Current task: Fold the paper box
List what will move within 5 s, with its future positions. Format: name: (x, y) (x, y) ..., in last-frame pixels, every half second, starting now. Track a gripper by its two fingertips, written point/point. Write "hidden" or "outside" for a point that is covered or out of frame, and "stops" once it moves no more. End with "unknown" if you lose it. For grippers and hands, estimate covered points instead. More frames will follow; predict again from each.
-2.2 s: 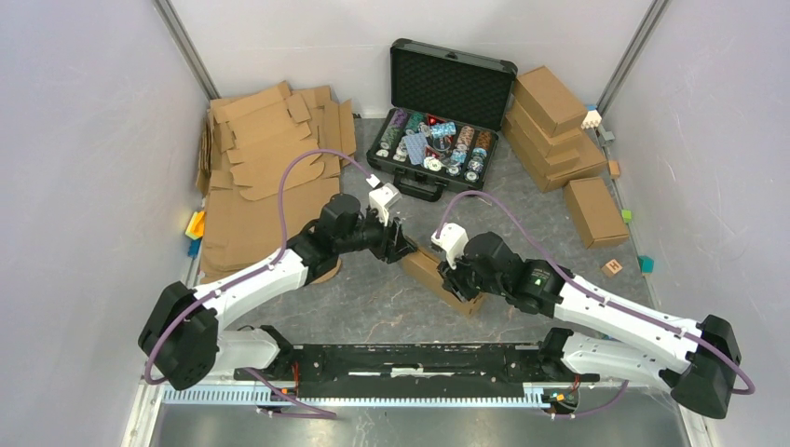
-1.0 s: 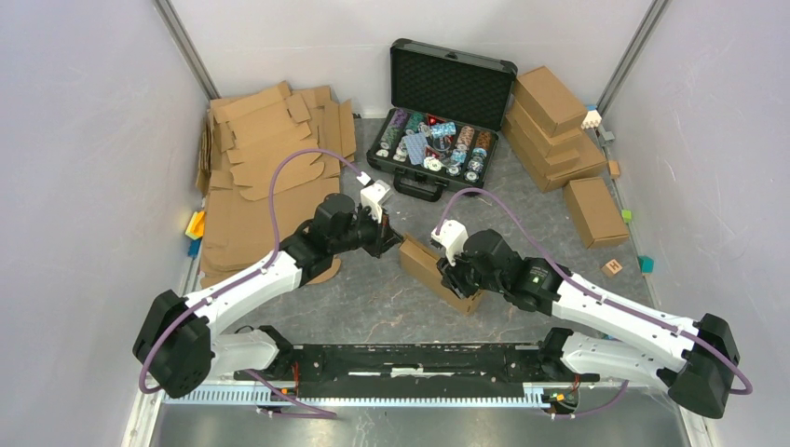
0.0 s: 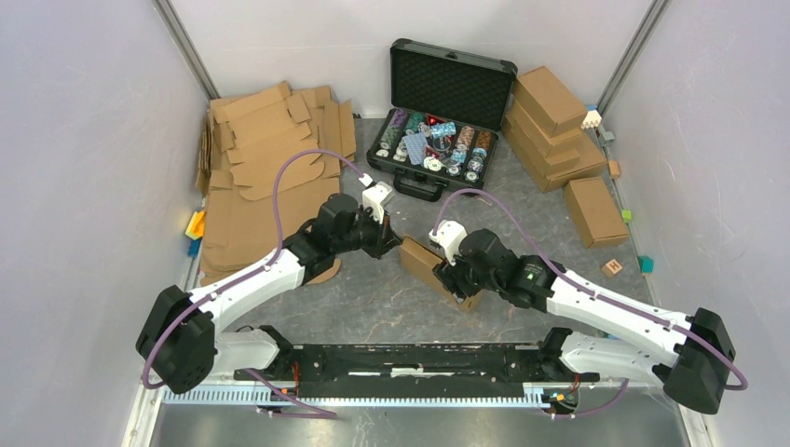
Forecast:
robot's right gripper: (446, 284)/(462, 265) (447, 282)/(464, 261) (446, 272)/(453, 263) (444, 275)/(451, 265) (444, 275)/(450, 266) (442, 280)/(458, 259) (458, 279)/(477, 260) (477, 280)/(488, 274) (477, 280)/(482, 279) stops

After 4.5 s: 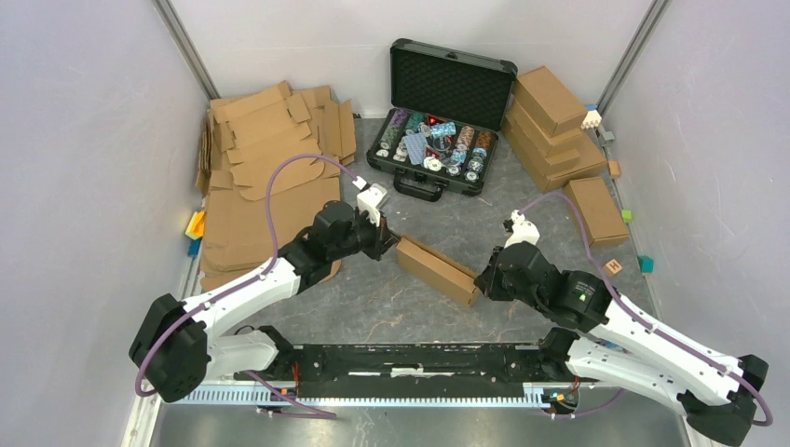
robot's right gripper: (477, 280)/(477, 280) (475, 277)/(483, 279) (474, 277)/(506, 280) (465, 287)/(488, 289) (471, 275)/(484, 276) (462, 270)/(495, 267) (452, 279)/(477, 251) (450, 280)/(463, 257) (452, 271)/(459, 259) (448, 274)/(464, 247) (459, 274)/(483, 245)

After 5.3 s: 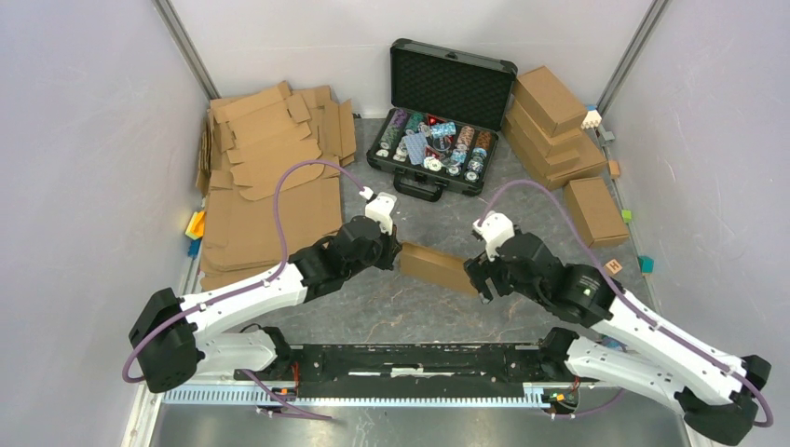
robot's right gripper: (473, 279)/(501, 257) (480, 268)/(498, 262) (487, 272)/(496, 269) (490, 272)/(491, 271) (487, 270)/(487, 270) (485, 269)/(485, 269) (485, 268)/(485, 268) (476, 270)/(489, 271) (472, 274)/(495, 265) (486, 275)/(504, 266) (487, 271)/(492, 269)

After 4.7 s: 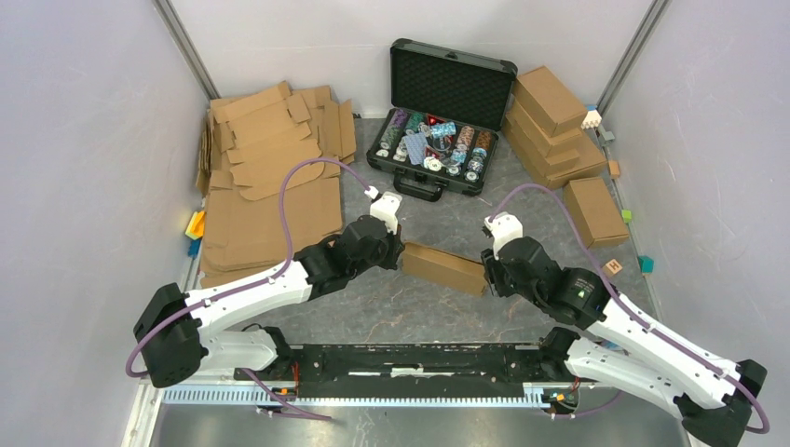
robot's left gripper: (403, 246)/(403, 246) (403, 246)/(403, 246) (404, 246)/(404, 246) (404, 245)/(404, 245) (404, 244)/(404, 244) (404, 244)/(404, 244) (404, 244)/(404, 244) (406, 243)/(406, 243) (406, 243)/(406, 243) (399, 250)/(403, 252) (396, 260)/(408, 266)

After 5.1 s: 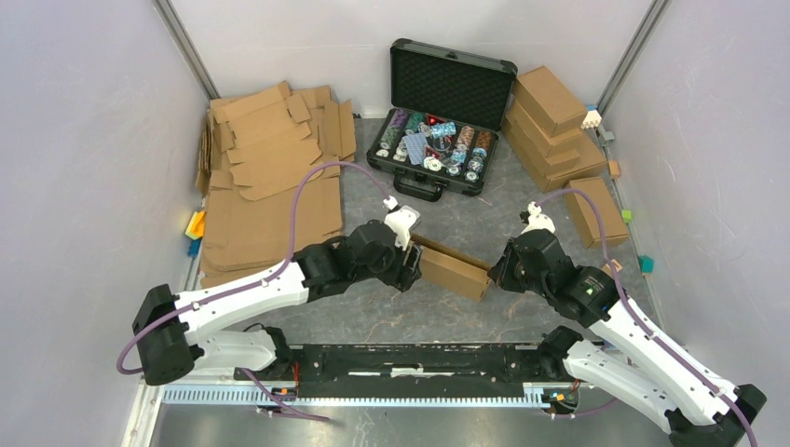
brown cardboard box: (447, 268) (447, 268) (447, 268) (447, 269) (447, 270) (447, 270) (447, 269) (441, 263) (433, 255) stops
robot's left gripper: (399, 259)/(419, 272) (429, 225)/(440, 263) (454, 242)/(449, 277) (453, 250)/(448, 281) (451, 260)/(449, 274) (451, 262)/(449, 274) (451, 262)/(449, 273) (441, 254)/(442, 266) (431, 243)/(433, 254) (428, 239)/(431, 252) (422, 237)/(429, 258)
robot's right gripper: (490, 272)/(490, 272) (490, 272)/(490, 272) (490, 273)/(490, 273) (490, 273)/(490, 273) (490, 273)/(490, 273) (491, 277)/(497, 278) (499, 263)/(510, 262) (498, 246)/(506, 245) (508, 241)/(508, 241) (497, 224)/(497, 224) (478, 228)/(478, 228)

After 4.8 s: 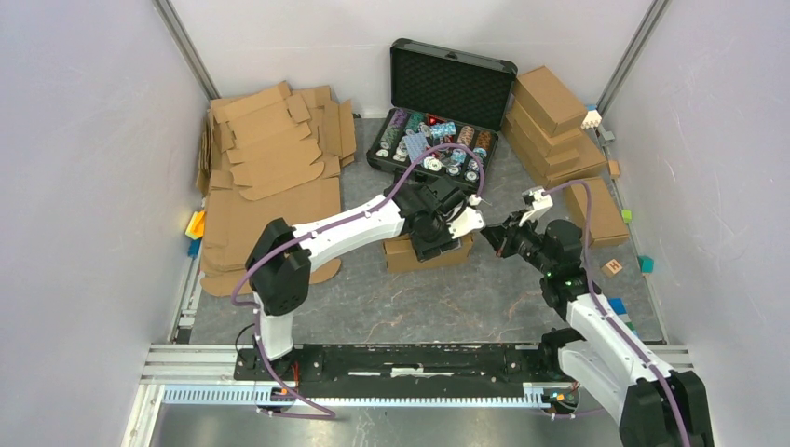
robot's left gripper: (422, 238)/(429, 258) (424, 227)/(432, 251) (430, 227)/(439, 252) (435, 230)/(442, 252) (437, 232)/(442, 246) stops

